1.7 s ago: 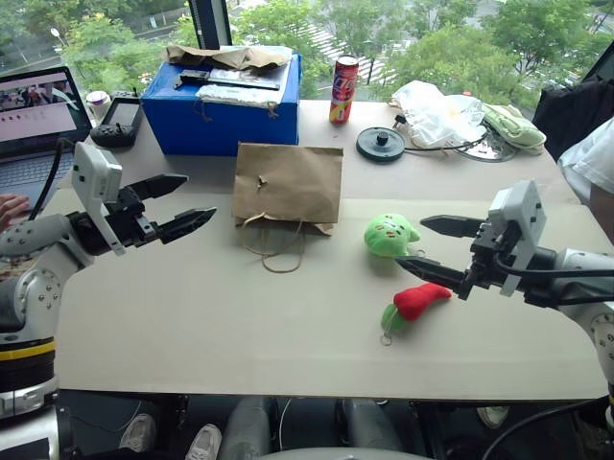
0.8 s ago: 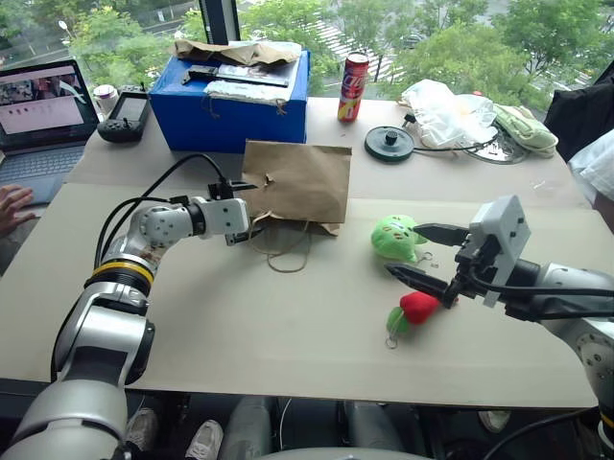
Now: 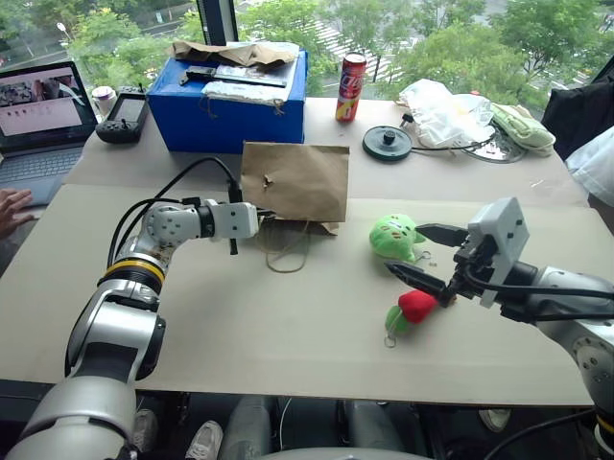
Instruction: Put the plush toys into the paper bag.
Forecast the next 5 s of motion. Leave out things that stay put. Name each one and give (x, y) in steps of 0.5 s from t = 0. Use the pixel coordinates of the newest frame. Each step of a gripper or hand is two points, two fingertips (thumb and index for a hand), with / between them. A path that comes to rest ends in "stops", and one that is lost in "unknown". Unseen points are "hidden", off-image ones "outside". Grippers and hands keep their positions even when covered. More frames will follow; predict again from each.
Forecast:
brown paper bag: (293, 187) (289, 194) (286, 201) (286, 209) (299, 214) (299, 209) (300, 207) stops
green round plush toy: (392, 237) (392, 237) (392, 237) (392, 237) (392, 237) (392, 237) (392, 237) (392, 237) (390, 237) (389, 235) (369, 225)
left gripper: (274, 212)/(275, 215) (271, 204)/(272, 207) (268, 197)/(268, 200) (270, 191)/(270, 195) (285, 188)/(285, 192) (282, 174)/(283, 178) (280, 177)/(281, 181) (280, 178)/(281, 182) (282, 181)/(283, 184) (287, 186)/(288, 190) (288, 187)/(289, 191)
right gripper: (414, 229)/(386, 264) (387, 230)/(365, 256) (359, 232)/(344, 247) (331, 234)/(323, 240) (307, 241)/(305, 245) (305, 248)/(302, 252) (331, 232)/(329, 236) (369, 219)/(362, 226) (389, 225)/(376, 242) (389, 230)/(384, 238) (375, 228)/(370, 234)

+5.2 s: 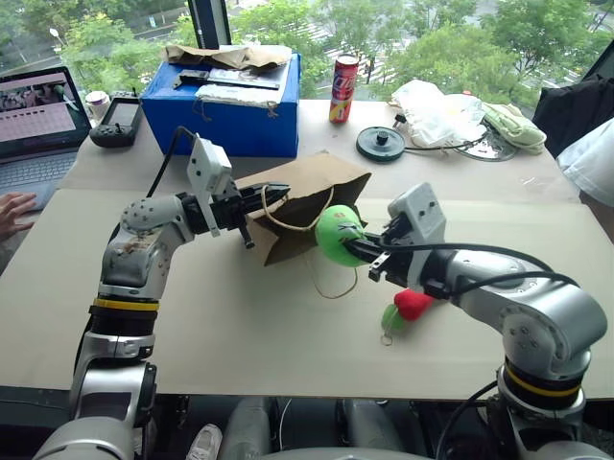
green round plush toy: (342, 235) (319, 217) (314, 203) (319, 206) (320, 207) (319, 207) (319, 207) (319, 207) hidden hidden hidden
red chili plush toy: (414, 306) (414, 306) (414, 306) (414, 306) (414, 306) (414, 306) (414, 307) (368, 260) (320, 236) (289, 225) (293, 226)
left gripper: (289, 186)/(290, 190) (294, 187)/(295, 191) (297, 191)/(297, 195) stops
right gripper: (348, 237)/(342, 242) (323, 212)/(319, 218) (320, 199)/(316, 208) (373, 212)/(349, 229) (432, 256)/(408, 283) (449, 288)/(436, 314) (439, 295)/(435, 305) (386, 262)/(383, 269) (331, 236)/(327, 243) (295, 222)/(290, 232) (301, 237)/(293, 254)
human hand: (34, 224)/(37, 199) (31, 225)/(34, 200) (28, 226)/(30, 201) (31, 220)/(29, 197) (29, 219)/(24, 198) (29, 217)/(23, 197) (33, 213)/(26, 193) (34, 211)/(29, 193) (29, 214)/(23, 196) (26, 216)/(21, 198) (27, 219)/(25, 199)

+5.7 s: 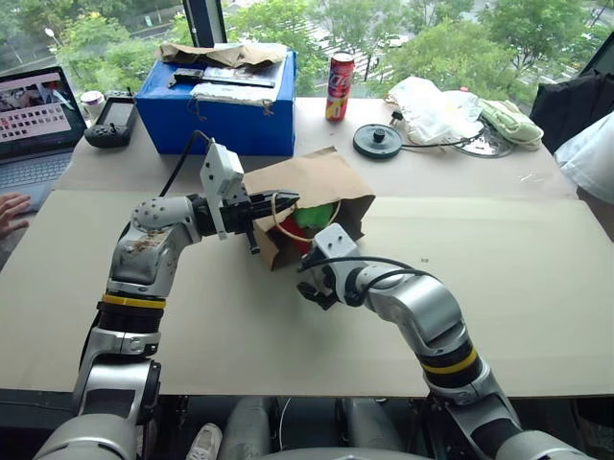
brown paper bag: (307, 203) (306, 203) (304, 200) (290, 197) (288, 203) stops
green round plush toy: (316, 206) (315, 206) (313, 201) (301, 190) (298, 195) (297, 198) (296, 198) (296, 198) hidden hidden hidden
red chili plush toy: (297, 228) (297, 227) (297, 219) (296, 197) (290, 204) (286, 206) (285, 207) (285, 207) hidden hidden hidden
left gripper: (299, 195)/(299, 199) (299, 195)/(299, 199) (295, 183)/(295, 187) (277, 147)/(279, 151) (270, 165)/(275, 169) (250, 172)/(270, 181) (233, 187)/(261, 203) (223, 216)/(247, 237) (233, 221)/(255, 244) (241, 216)/(265, 237) (250, 211)/(275, 230)
right gripper: (309, 259)/(296, 286) (311, 264)/(309, 268) (314, 242)/(312, 246) (319, 187)/(316, 191) (307, 194)/(302, 200) (302, 190)/(285, 208) (309, 202)/(287, 221) (308, 236)/(303, 242) (300, 232)/(298, 235) (290, 223)/(288, 226) (280, 214)/(277, 217)
human hand: (28, 223)/(31, 200) (26, 226)/(27, 202) (28, 223)/(30, 199) (29, 223)/(29, 198) (28, 223)/(28, 201) (29, 222)/(26, 201) (26, 220)/(22, 201) (20, 218)/(15, 200) (27, 210)/(25, 194) (38, 200)/(41, 186) (49, 190)/(56, 177)

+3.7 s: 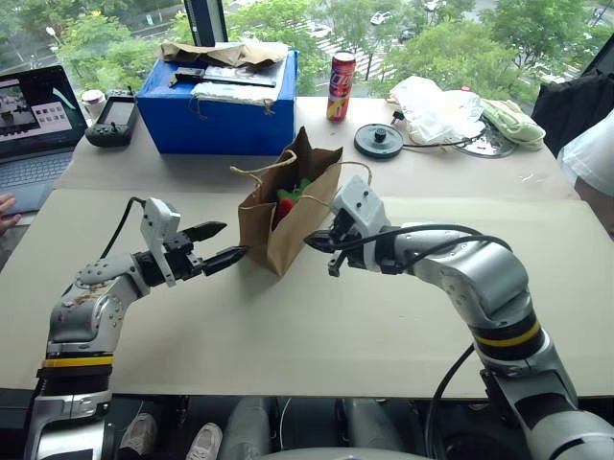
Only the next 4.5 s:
brown paper bag: (287, 205) (287, 204) (286, 204) (287, 203) (287, 203) (287, 202) (308, 211) (323, 280) stops
green round plush toy: (296, 198) hidden hidden hidden hidden hidden hidden hidden (346, 274) (345, 272)
red chili plush toy: (285, 207) hidden hidden hidden hidden hidden hidden hidden (311, 269) (310, 268)
left gripper: (227, 224)/(249, 248) (236, 219)/(259, 241) (245, 214)/(269, 234) (255, 212)/(273, 221) (263, 214)/(266, 217) (264, 211)/(267, 214) (272, 216)/(272, 218) (285, 270)/(287, 274) (269, 252)/(285, 287) (247, 216)/(246, 257)
right gripper: (306, 238)/(304, 241) (296, 228)/(294, 232) (286, 219)/(284, 223) (278, 213)/(275, 217) (278, 214)/(275, 218) (312, 213)/(310, 216) (399, 202)/(398, 205) (426, 228)/(425, 232) (417, 237)/(417, 241) (416, 242)/(416, 246)
human hand: (20, 217)/(15, 199) (31, 206)/(31, 191) (42, 196)/(47, 182) (51, 188)/(59, 175) (50, 190)/(57, 177) (55, 186)/(62, 174) (51, 189)/(58, 176) (56, 187)/(63, 174) stops

